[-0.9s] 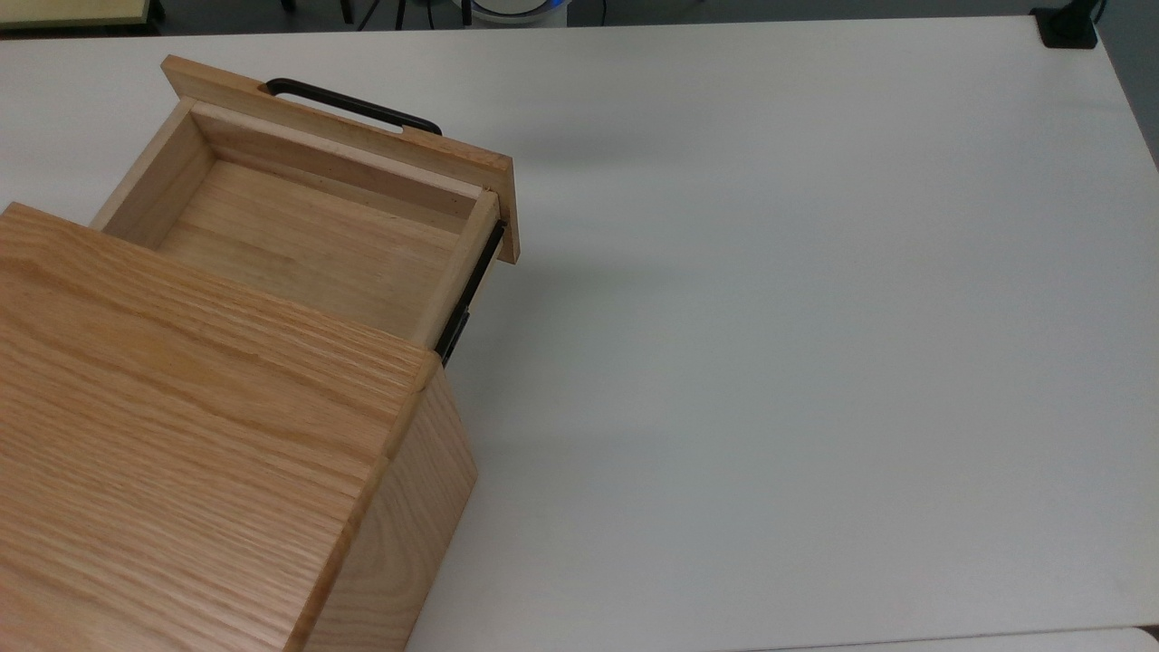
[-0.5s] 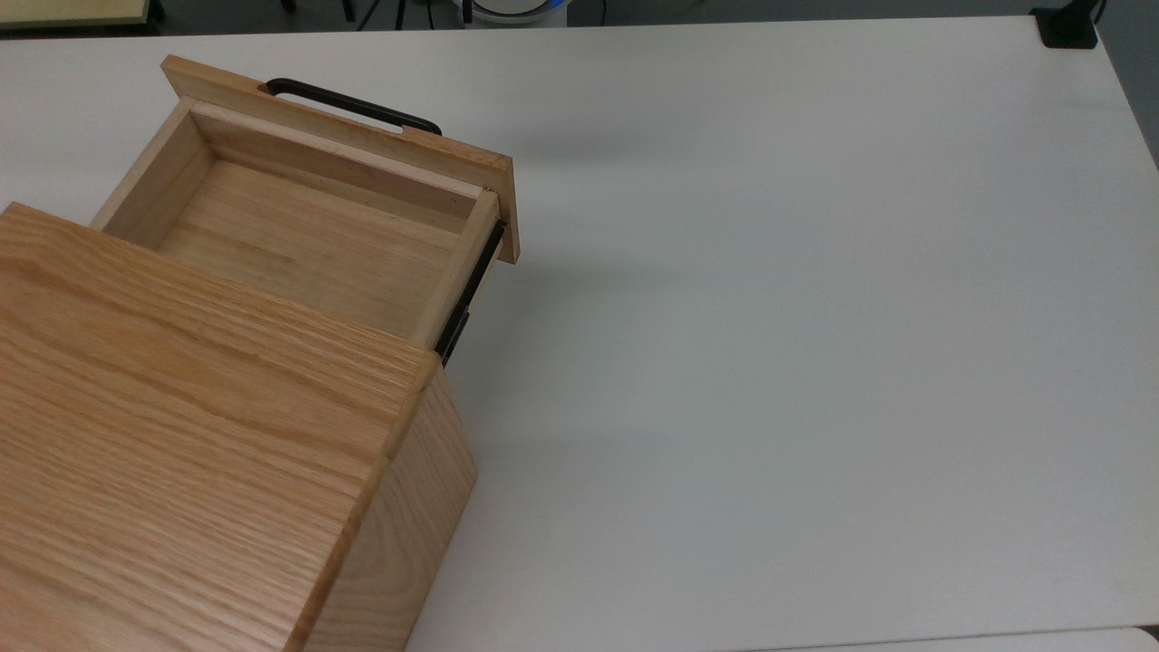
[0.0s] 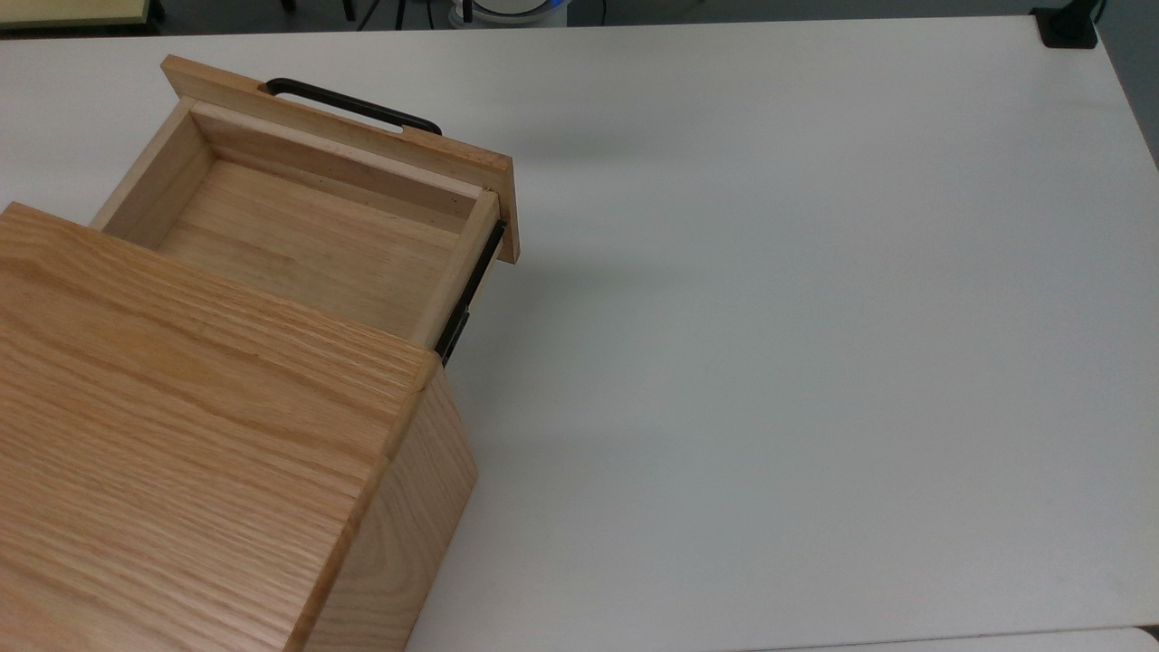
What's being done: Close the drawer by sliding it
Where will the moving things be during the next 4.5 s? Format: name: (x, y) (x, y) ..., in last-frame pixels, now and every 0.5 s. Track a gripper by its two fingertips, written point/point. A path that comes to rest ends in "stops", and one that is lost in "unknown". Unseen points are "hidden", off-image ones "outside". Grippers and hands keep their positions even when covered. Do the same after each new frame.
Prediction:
wooden drawer with black handle: (302, 235) (302, 235) (302, 235) (301, 238) (241, 337) (203, 400) (192, 418) stops
black robot gripper: (350, 20)/(467, 22) outside (372, 19)/(411, 21) (381, 98)/(390, 102) (315, 201)/(325, 205) (270, 269)/(282, 273) (236, 261)/(267, 276) (254, 130)/(336, 162) (356, 14)/(469, 44) (373, 14)/(489, 29)

